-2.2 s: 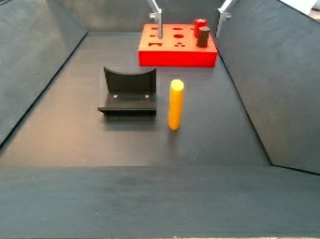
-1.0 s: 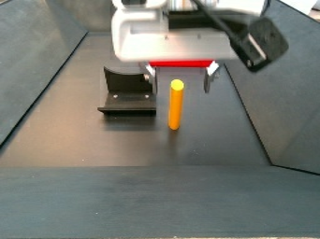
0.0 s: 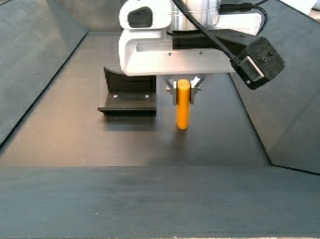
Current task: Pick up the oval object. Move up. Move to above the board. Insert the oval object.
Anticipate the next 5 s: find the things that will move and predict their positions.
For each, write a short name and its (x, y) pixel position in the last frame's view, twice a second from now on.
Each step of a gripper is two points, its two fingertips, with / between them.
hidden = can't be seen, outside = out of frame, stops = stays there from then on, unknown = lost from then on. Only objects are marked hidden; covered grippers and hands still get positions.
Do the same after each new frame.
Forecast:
yellow oval peg: (183, 104) (182, 103) (181, 94) (182, 80) (179, 54) (175, 23) (176, 10) hidden hidden hidden hidden
gripper: (173, 102)/(192, 101) (172, 100)/(191, 99) (171, 95)/(190, 95) (171, 76)/(192, 76) (166, 48)/(189, 48) (161, 11)/(188, 9) outside outside outside outside outside

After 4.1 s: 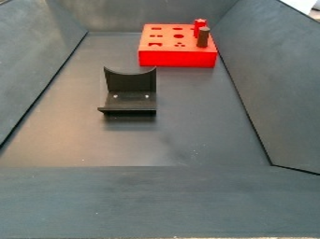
yellow oval peg: hidden hidden hidden hidden hidden (176, 0) (178, 3) (180, 5) (180, 7) (180, 9) (179, 12)
gripper: outside outside outside outside outside outside outside outside outside outside/(178, 2) (179, 4)/(178, 8)

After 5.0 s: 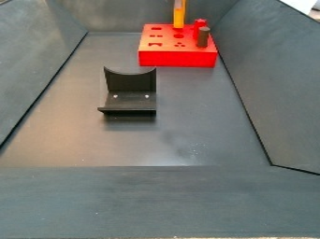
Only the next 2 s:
gripper: (179, 4)/(178, 8) (179, 7)/(178, 10) (177, 7)/(176, 10) (177, 7)/(176, 10) (180, 11)/(179, 14)

